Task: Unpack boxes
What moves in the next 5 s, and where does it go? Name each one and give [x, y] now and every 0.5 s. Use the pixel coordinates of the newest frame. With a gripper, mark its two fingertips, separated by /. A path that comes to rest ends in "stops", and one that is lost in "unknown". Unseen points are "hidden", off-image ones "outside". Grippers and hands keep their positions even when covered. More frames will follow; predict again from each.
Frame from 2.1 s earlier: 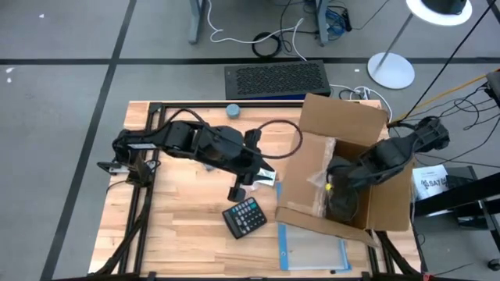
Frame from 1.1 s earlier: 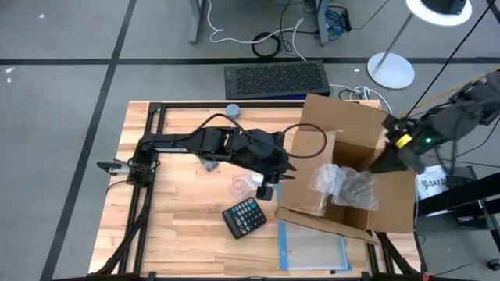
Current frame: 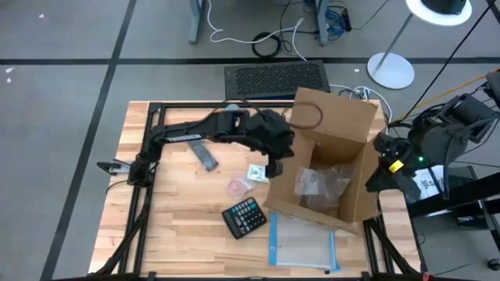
open cardboard box: [327, 170] [315, 177] [303, 185] [291, 192] [295, 172] [284, 148] [302, 116] [316, 112] stops
clear bubble wrap: [323, 185] [311, 191] [299, 197] [287, 203] [293, 176] [285, 154] [303, 128] [312, 127] stops
black calculator: [245, 218] [238, 221] [230, 225] [223, 228] stops
small white and green card box: [259, 173] hidden hidden hidden hidden hidden [251, 167] [252, 165] [250, 172] [249, 180] [249, 180]
small clear bag with pink item: [239, 187] hidden hidden hidden hidden hidden [230, 179] stops
robot's left gripper: [293, 154]/[293, 155] [281, 135]/[287, 144] [280, 143]/[286, 151] [283, 143]/[284, 143] [282, 123]/[282, 123] [265, 97]/[265, 97] [274, 76]/[274, 76] [282, 79]/[283, 79] [278, 86]/[283, 86] [274, 59]/[278, 60] [212, 100]/[215, 104]
robot's right gripper: [366, 191]/[365, 187] [357, 182]/[356, 178] [353, 180]/[353, 176] [351, 182]/[350, 178] [351, 182]/[350, 178] [353, 181]/[352, 177] [358, 195]/[355, 191] [360, 205]/[357, 200] [360, 199]/[358, 193] [367, 205]/[363, 201] [361, 240]/[360, 234]

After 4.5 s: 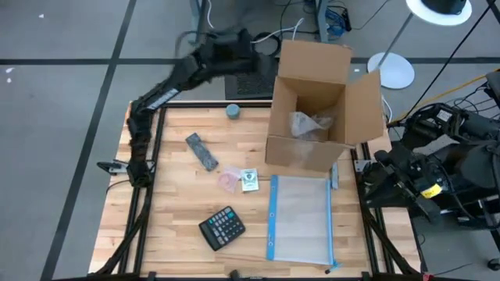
robot's left gripper: [274, 59]/[278, 60] [212, 100]/[215, 104] [199, 126]/[203, 130] [222, 129]/[226, 132] [226, 108]/[237, 111] [226, 104]/[239, 106] [226, 111]/[240, 114] [227, 124]/[233, 127] [233, 117]/[242, 122] [226, 109]/[240, 117] [229, 104]/[243, 111]
robot's right gripper: [367, 205]/[363, 201] [361, 240]/[360, 234] [332, 261]/[334, 258] [313, 251]/[315, 248] [312, 252]/[314, 249] stops

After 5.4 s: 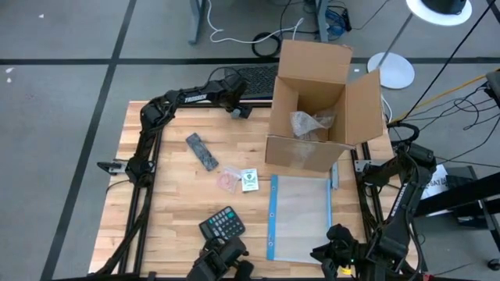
small round blue container: [235, 112] [235, 113] [232, 126] [231, 147] [231, 162] [230, 176] [219, 184] [217, 187] hidden hidden [205, 189]
small clear bag with pink item: [229, 179] [229, 179] [229, 179] [229, 180] [227, 186] [226, 192] [223, 198] stops
robot's left gripper: [230, 107]/[244, 113] [232, 108]/[242, 112] [224, 126]/[234, 132] [228, 146]/[236, 155] [227, 162]/[234, 173] [228, 168]/[236, 178] [218, 179]/[226, 189] [221, 175]/[227, 188] [222, 166]/[226, 180] [203, 177]/[207, 190] [207, 184]/[210, 198]
robot's right gripper: [310, 254]/[312, 251] [310, 254]/[312, 251] [310, 254]/[312, 251] [311, 254]/[312, 251] [312, 256]/[314, 252] [312, 256]/[314, 253] [312, 255]/[314, 251] [313, 243]/[315, 239] [314, 224]/[316, 220] [307, 231]/[309, 226] [302, 243]/[303, 238]

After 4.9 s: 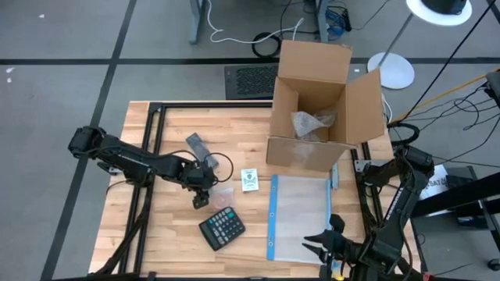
robot's left gripper: [205, 183]/[208, 197] [208, 186]/[211, 200] [204, 185]/[206, 200] [203, 181]/[206, 198] [215, 182]/[219, 201] [246, 207]/[242, 229] [260, 220]/[256, 241] [268, 228]/[264, 244] [270, 225]/[267, 240] [271, 230]/[268, 245] [277, 240]/[272, 256]
robot's right gripper: [302, 243]/[304, 238] [302, 242]/[304, 237] [303, 241]/[304, 236] [303, 241]/[304, 236] [308, 252]/[308, 247] [295, 260]/[296, 255] [287, 259]/[288, 254] [281, 263]/[282, 256] [283, 262]/[284, 253] [279, 253]/[280, 250] [267, 256]/[268, 251]

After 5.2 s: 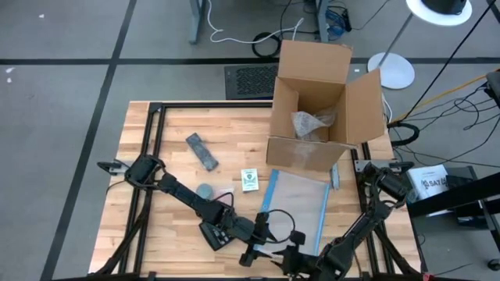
mesh zipper pouch with blue edges: [292, 216] [293, 217] [293, 217] [290, 215] [279, 210] [274, 216] [276, 218] [279, 221] [276, 222] stops
robot's left gripper: [276, 242]/[270, 258] [279, 248]/[273, 264] [285, 251]/[280, 267] [285, 252]/[280, 267] [284, 241]/[279, 257] [287, 234]/[285, 248] [289, 247]/[289, 248] [290, 253]/[290, 254] [288, 252]/[288, 252] [289, 247]/[289, 247] [289, 254]/[289, 254]
robot's right gripper: [271, 261]/[272, 254] [299, 268]/[299, 261] [308, 267]/[309, 260] [300, 259]/[300, 259] [284, 251]/[284, 251] [281, 254]/[281, 254] [281, 254]/[281, 254] [281, 253]/[281, 253] [287, 253]/[289, 247] [304, 264]/[309, 253] [301, 249]/[305, 240]

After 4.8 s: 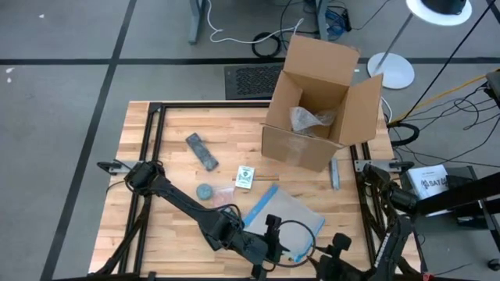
mesh zipper pouch with blue edges: [276, 226] [276, 225] [276, 224] [276, 223] [277, 224] [277, 224] [277, 223] [277, 215] [280, 213] [283, 219] [280, 218]
robot's left gripper: [289, 253]/[289, 253] [289, 253]/[289, 253] [286, 251]/[285, 252] [284, 248]/[282, 255] [279, 245]/[277, 252] [281, 247]/[279, 254] [281, 249]/[280, 252] [280, 241]/[280, 241] [283, 233]/[283, 233] [283, 246]/[283, 246] [282, 245]/[282, 245]
robot's right gripper: [307, 254]/[311, 245] [294, 250]/[297, 242] [295, 246]/[295, 246] [294, 247]/[294, 247] [293, 246]/[293, 246] [292, 247]/[292, 247] [292, 247]/[292, 246] [294, 246]/[297, 240] [292, 254]/[295, 245] [288, 249]/[292, 242] [276, 251]/[280, 243]

